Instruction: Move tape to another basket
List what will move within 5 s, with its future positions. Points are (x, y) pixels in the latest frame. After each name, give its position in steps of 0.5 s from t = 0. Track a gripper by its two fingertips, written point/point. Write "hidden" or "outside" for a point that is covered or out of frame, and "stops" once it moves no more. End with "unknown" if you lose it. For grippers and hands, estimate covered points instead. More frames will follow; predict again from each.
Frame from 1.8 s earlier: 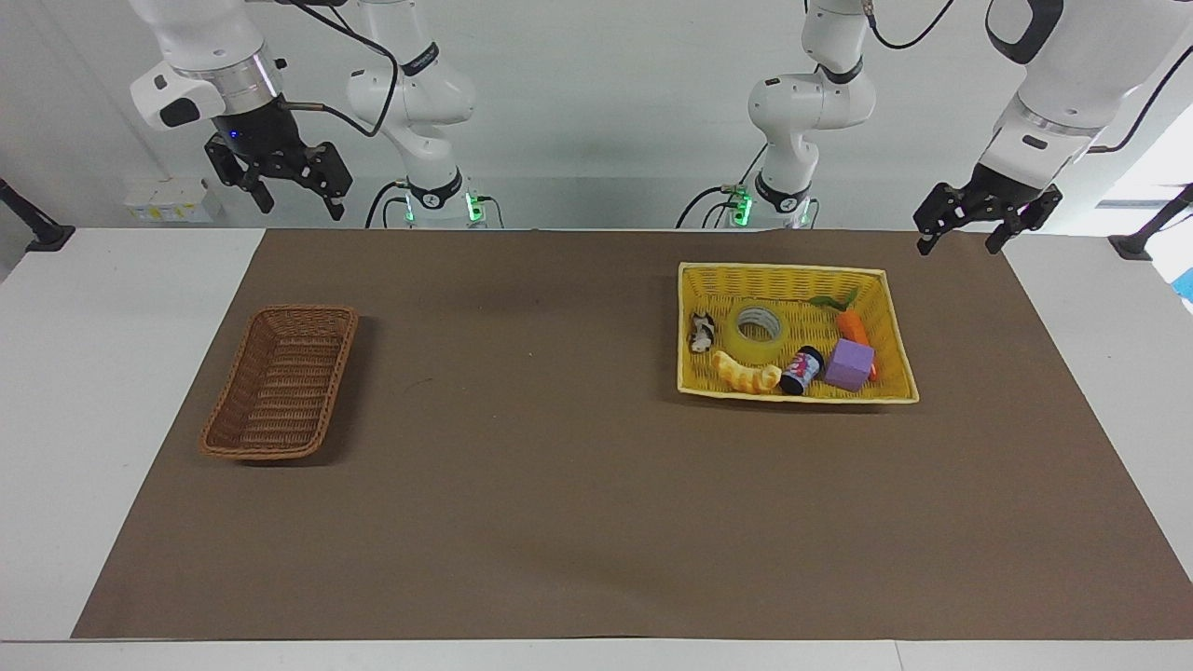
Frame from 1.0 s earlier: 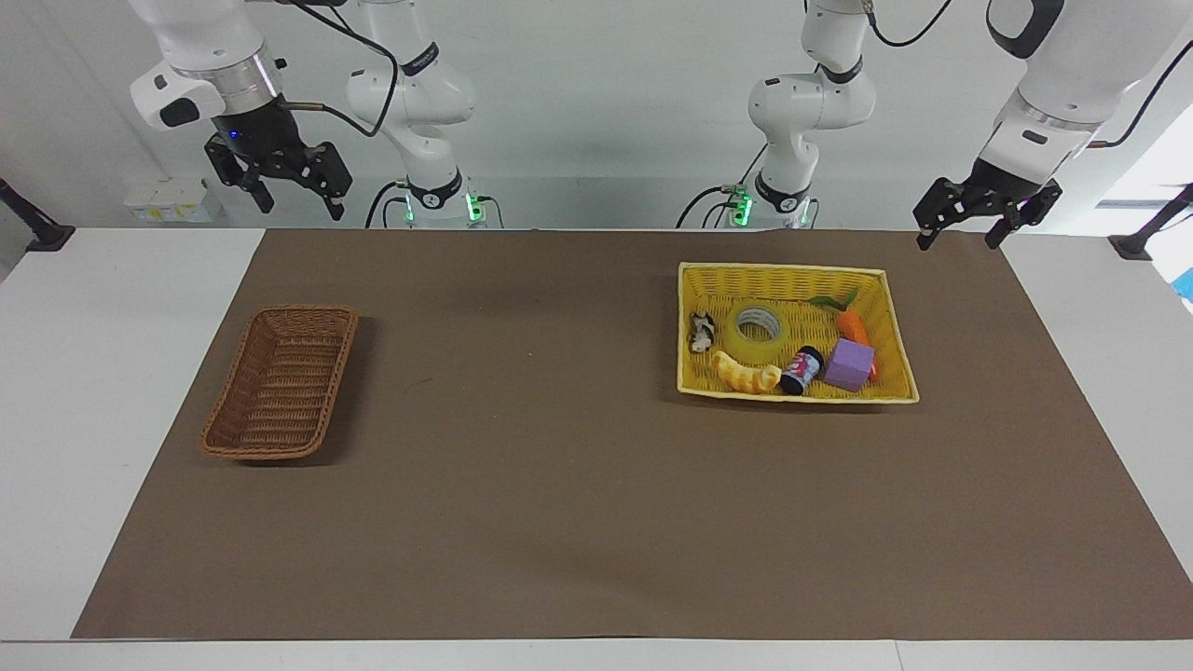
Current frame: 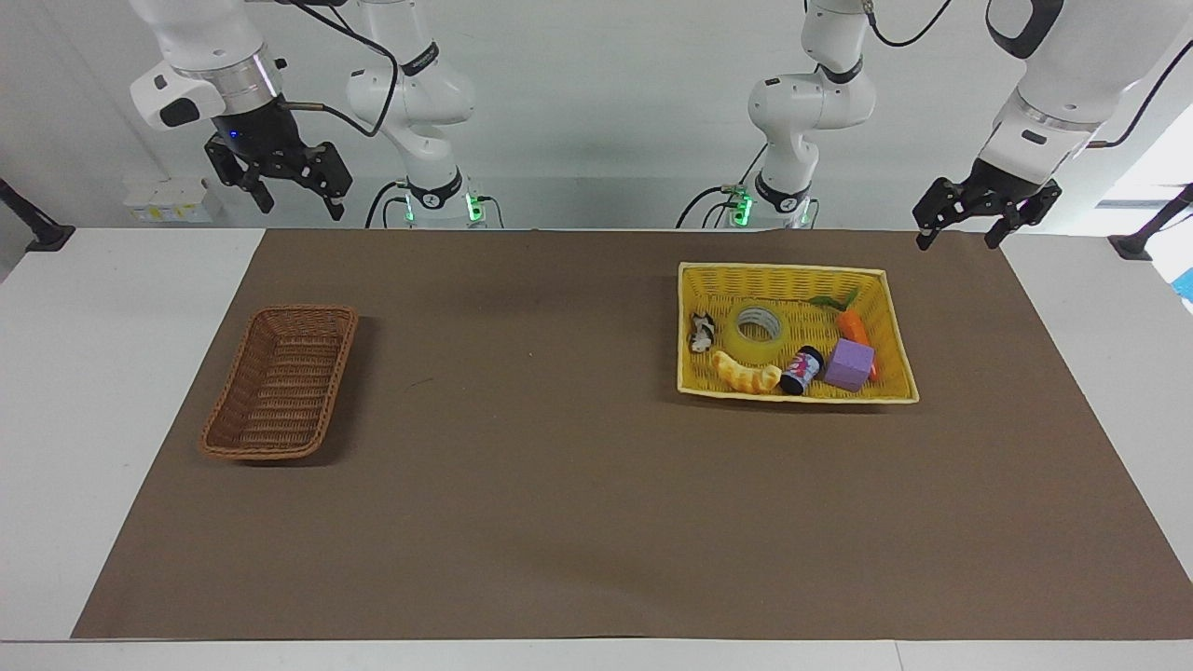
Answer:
yellow tape roll: (755, 334) (755, 334) (755, 334) (755, 334) (755, 334) (755, 334) (756, 334) (761, 330) (773, 324) (785, 311) (795, 280)
robot's left gripper: (926, 244)/(990, 243) (922, 246)/(986, 244) (899, 263)/(959, 262) (871, 269)/(927, 270) (823, 300)/(873, 298) (776, 329)/(820, 321) (769, 333)/(793, 329) (776, 325)/(786, 323) (792, 323)/(803, 321) (810, 320)/(822, 319) (819, 278)/(833, 278)

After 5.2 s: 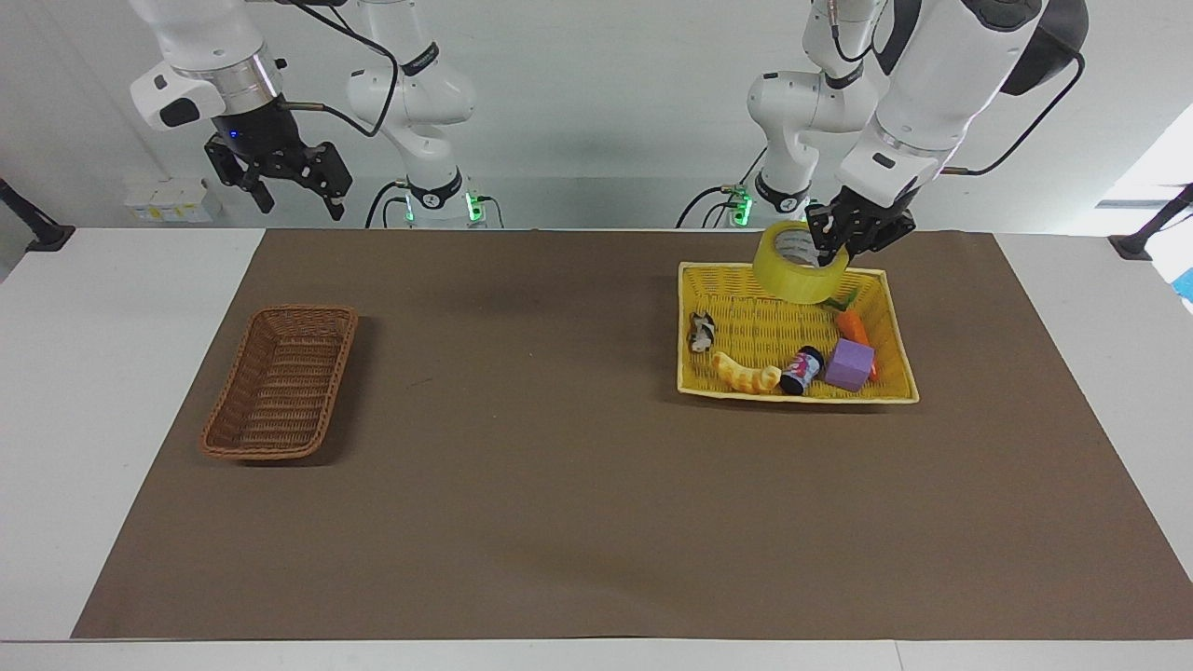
yellow tape roll: (800, 263) (802, 252) (798, 250) (787, 250) (727, 248) (662, 235) (636, 227) stops
robot's left gripper: (825, 265)/(839, 265) (828, 254)/(843, 255) (825, 254)/(840, 255) (817, 255)/(831, 256) (772, 264)/(786, 266) (669, 236)/(682, 239) stops
robot's right gripper: (271, 208)/(337, 214) (271, 208)/(337, 214) (271, 208)/(337, 214) (271, 208)/(337, 214) (271, 208)/(337, 214) (271, 208)/(337, 214) (271, 208)/(337, 214) (275, 208)/(341, 214) (378, 235)/(440, 224) (493, 256)/(547, 232) (561, 264)/(611, 237)

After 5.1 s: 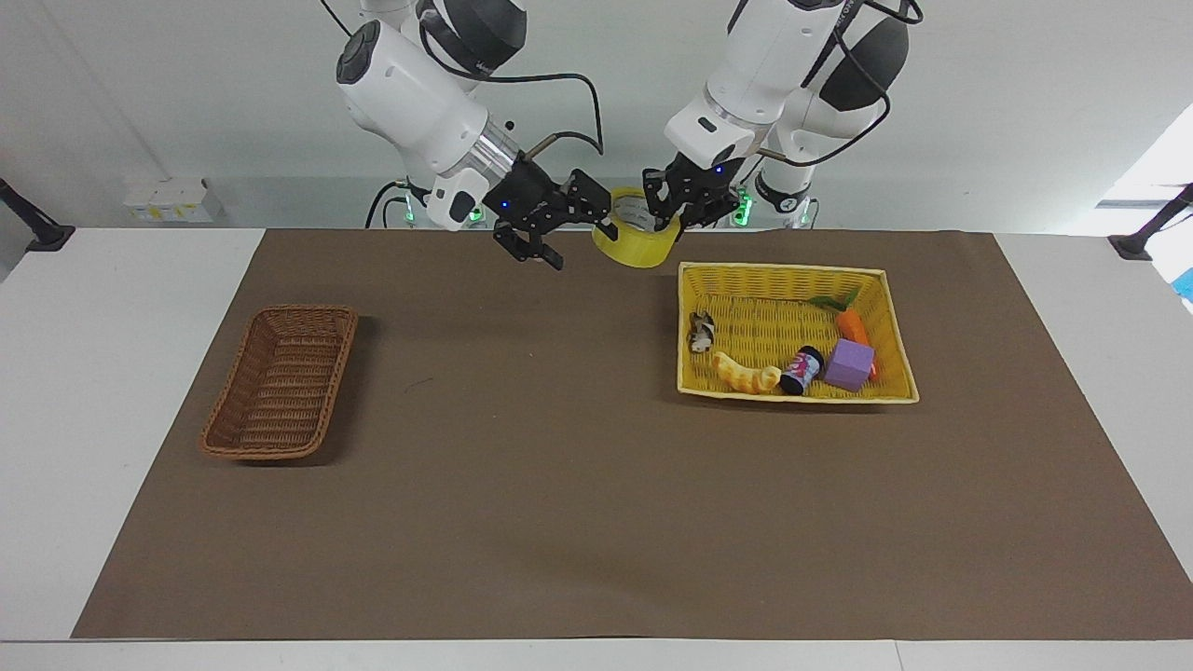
yellow tape roll: (636, 227) (636, 227) (636, 227) (630, 232) (626, 243) (587, 258) (479, 268) (349, 295) (295, 325) (291, 352) (291, 360)
robot's left gripper: (660, 234)/(673, 237) (659, 234)/(672, 237) (659, 234)/(672, 236) (652, 236)/(665, 239) (643, 227)/(677, 235) (668, 205)/(724, 219) (734, 232)/(792, 238) (871, 244)/(933, 250) (911, 240)/(979, 243) stops
robot's right gripper: (564, 262)/(614, 235) (583, 251)/(633, 221) (584, 255)/(632, 220) (593, 245)/(625, 225) (590, 252)/(620, 237) (551, 263)/(579, 250) (431, 273)/(458, 261) (308, 293)/(336, 287) (242, 331)/(267, 323) (256, 355)/(280, 348) (256, 365)/(278, 358)

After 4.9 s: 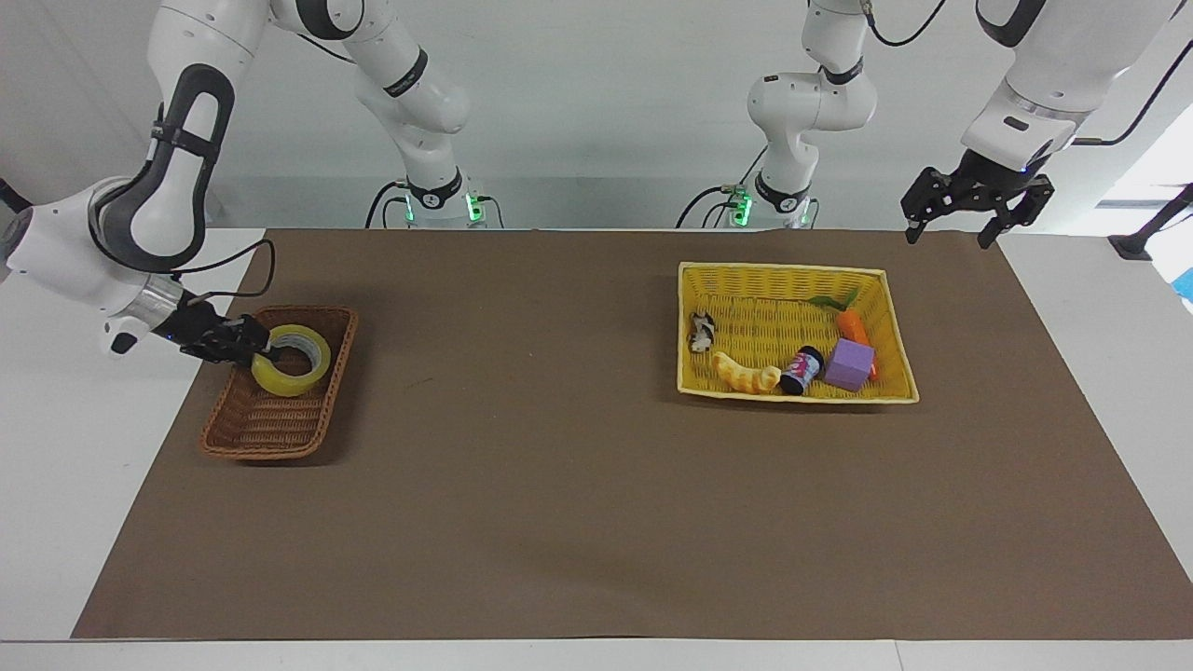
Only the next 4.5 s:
robot's right gripper: (256, 365)/(277, 357) (256, 367)/(279, 359) (226, 377)/(269, 363) (207, 364)/(267, 354) (271, 310)/(334, 314) (305, 239)/(367, 249) (262, 179)/(323, 193) (278, 199)/(340, 209) (272, 205)/(335, 213) (270, 207)/(336, 211)

